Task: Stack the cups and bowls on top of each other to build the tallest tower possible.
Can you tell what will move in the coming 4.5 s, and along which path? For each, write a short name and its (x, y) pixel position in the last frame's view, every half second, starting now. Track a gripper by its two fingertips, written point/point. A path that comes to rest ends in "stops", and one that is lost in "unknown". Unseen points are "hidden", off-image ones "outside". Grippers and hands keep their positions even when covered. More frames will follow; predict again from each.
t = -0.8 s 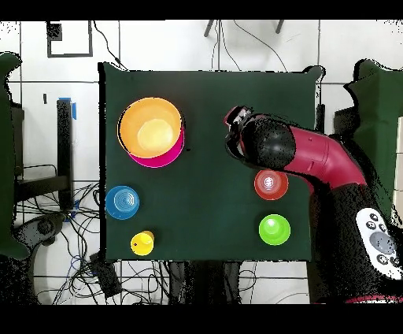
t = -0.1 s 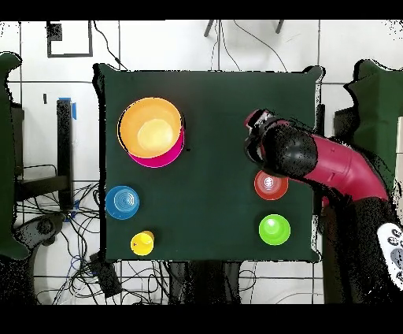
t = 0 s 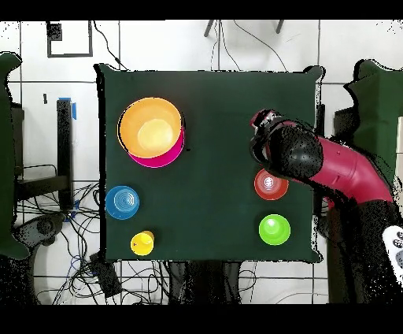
gripper: (267, 115)/(276, 125) (276, 114)/(285, 124) (265, 118)/(275, 127) (253, 131)/(263, 140) (252, 144)/(261, 153) (250, 145)/(259, 154) (247, 148)/(256, 156) (254, 151)/(262, 159) (258, 148)/(265, 157) (258, 148)/(265, 157)

